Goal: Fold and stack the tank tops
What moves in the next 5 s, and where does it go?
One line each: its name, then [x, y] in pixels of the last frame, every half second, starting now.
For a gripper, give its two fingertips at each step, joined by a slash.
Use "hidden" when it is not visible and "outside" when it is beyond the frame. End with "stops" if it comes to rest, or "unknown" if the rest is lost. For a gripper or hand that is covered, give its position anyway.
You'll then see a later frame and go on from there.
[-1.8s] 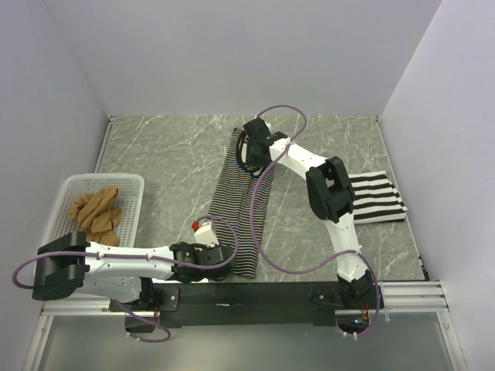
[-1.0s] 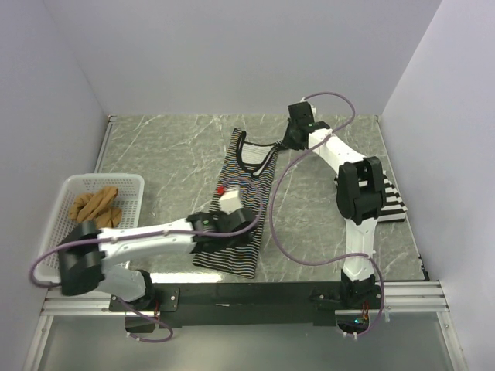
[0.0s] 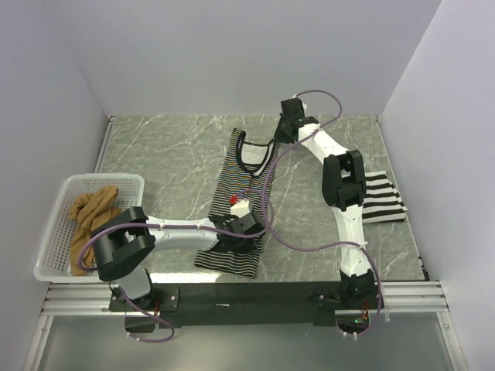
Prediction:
thin-striped tank top: [241, 207] [241, 208] [242, 209] [243, 203] [242, 185] stops
robot's left gripper: [251, 248]/[251, 248] [252, 249]/[252, 249] [258, 243]/[258, 243] [265, 222]/[265, 222] [269, 191]/[269, 191] [227, 220]/[236, 216] [217, 239]/[225, 235] [218, 240]/[222, 238] [223, 241]/[224, 240] [222, 242]/[222, 242] [220, 244]/[220, 244]
robot's right gripper: [277, 140]/[278, 140] [272, 143]/[273, 143] [267, 136]/[274, 139] [273, 118]/[284, 124] [287, 165]/[298, 170] [274, 216]/[286, 217] [274, 228]/[283, 230] [270, 230]/[277, 231] [268, 231]/[278, 232] [268, 235]/[279, 236] [276, 235]/[286, 238]

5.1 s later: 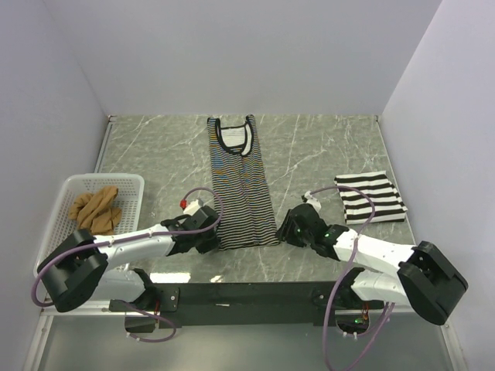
thin-striped tank top: [241, 187] [241, 188] [241, 197] [242, 198] [242, 191] [242, 183] [242, 176] stops
robot's left gripper: [219, 244]/[219, 244] [218, 245]/[218, 245] [219, 254]/[219, 254] [222, 269]/[222, 269] [223, 224]/[223, 224] [217, 190]/[217, 190] [214, 174]/[221, 169] [210, 170]/[217, 164] [232, 192]/[233, 192] [230, 198]/[233, 196] [217, 209]/[230, 200]
robot's right gripper: [276, 234]/[285, 237] [270, 235]/[274, 236] [272, 243]/[272, 243] [283, 261]/[283, 261] [272, 227]/[272, 227] [267, 190]/[267, 190] [256, 167]/[265, 169] [270, 156]/[280, 158] [260, 162]/[267, 164] [265, 168]/[278, 170] [274, 206]/[286, 209]

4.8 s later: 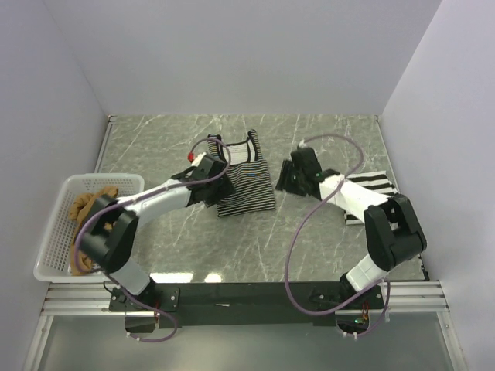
thin-striped tank top: [241, 177] [241, 176] [241, 176] [241, 177] [246, 205] [250, 220] [248, 204] [246, 185] [243, 175] stops
robot's left gripper: [220, 200]/[235, 192] [217, 224]/[228, 215] [219, 221]/[225, 212] [220, 214]/[221, 212] [223, 234]/[223, 234] [229, 258]/[229, 258] [220, 212]/[220, 212] [220, 169]/[220, 169] [214, 151]/[220, 141] [231, 141]/[231, 141] [236, 177]/[236, 177]
robot's right gripper: [276, 187]/[288, 191] [267, 205]/[277, 209] [268, 204]/[273, 208] [271, 206]/[271, 206] [276, 227]/[276, 227] [282, 245]/[282, 245] [277, 221]/[277, 221] [271, 176]/[271, 176] [266, 152]/[277, 159] [263, 167]/[265, 168] [258, 176]/[259, 177]

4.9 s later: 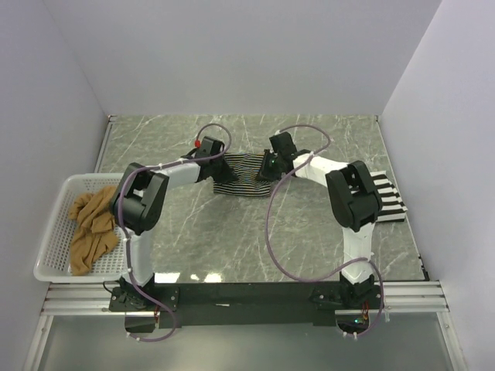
thin-striped tank top: [243, 175] [244, 179] [263, 200] [277, 209] [274, 194] [274, 190] [273, 188] [290, 190] [313, 194] [325, 189] [332, 183]
robot's left gripper: [237, 177]/[237, 177] [234, 181]/[234, 181] [251, 204]/[251, 204] [269, 215]/[269, 215] [264, 197]/[264, 197] [264, 193]/[264, 193] [263, 192]/[263, 192] [252, 195]/[257, 193] [239, 198]/[245, 196] [234, 204]/[239, 202] [235, 205]/[239, 203]
robot's right gripper: [257, 178]/[258, 179] [260, 177]/[266, 179] [289, 183]/[303, 190] [300, 218]/[316, 229] [294, 211]/[310, 222] [285, 197]/[295, 208] [289, 196]/[294, 202] [302, 206]/[302, 206] [335, 204]/[335, 204] [349, 192]/[349, 192] [348, 177]/[348, 177]

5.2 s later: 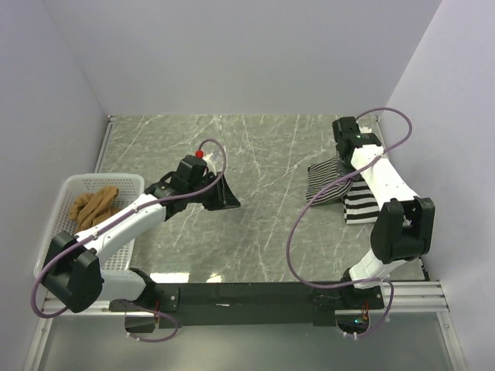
thin-striped tank top: [333, 181] [349, 183] [359, 183] [358, 189] stops
brown tank top: [94, 228] [94, 228] [94, 228] [94, 228] [94, 228] [94, 228] [94, 228] [105, 187] [121, 133] [183, 163] [244, 196]
robot's left gripper: [235, 206]/[239, 204] [236, 207]/[240, 206] [236, 209]/[240, 208] [236, 211]/[241, 209] [228, 205]/[235, 203] [129, 186]/[137, 168] [102, 214]/[103, 192] [96, 200]/[96, 200] [112, 98]/[112, 98] [201, 135]/[212, 127] [210, 179]/[220, 173]
robot's right gripper: [352, 179]/[352, 179] [366, 180]/[366, 180] [378, 183]/[378, 183] [381, 195]/[394, 203] [305, 176]/[323, 181] [249, 203]/[267, 201] [252, 209]/[270, 207] [253, 210]/[270, 207] [265, 192]/[284, 191] [296, 177]/[315, 181] [281, 205]/[298, 206]

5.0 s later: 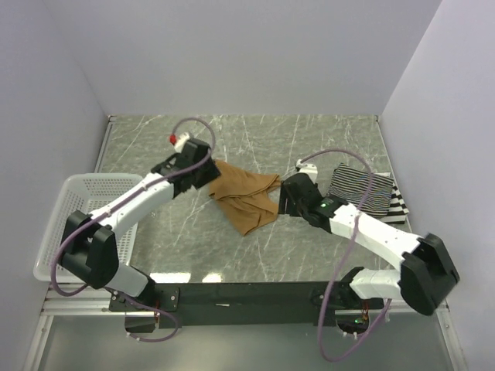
brown tank top: [244, 196] [244, 196] [244, 196] [246, 196] [250, 198] [251, 200] [252, 201] [252, 201] [254, 200] [259, 197] [258, 188]
robot's left gripper: [210, 179]/[220, 173] [241, 216]/[254, 212] [249, 216]/[258, 213] [247, 204]/[247, 204] [253, 217]/[262, 212] [260, 215]/[267, 208] [258, 217]/[265, 211] [251, 222]/[260, 215] [252, 225]/[258, 220] [248, 214]/[248, 214] [205, 162]/[205, 162]
robot's right gripper: [281, 205]/[298, 206] [272, 212]/[285, 213] [276, 211]/[276, 211] [279, 205]/[279, 205] [281, 204]/[281, 204] [286, 217]/[286, 217] [287, 218]/[287, 218] [287, 215]/[287, 215] [287, 215]/[287, 215] [288, 212]/[288, 212] [302, 164]/[302, 164]

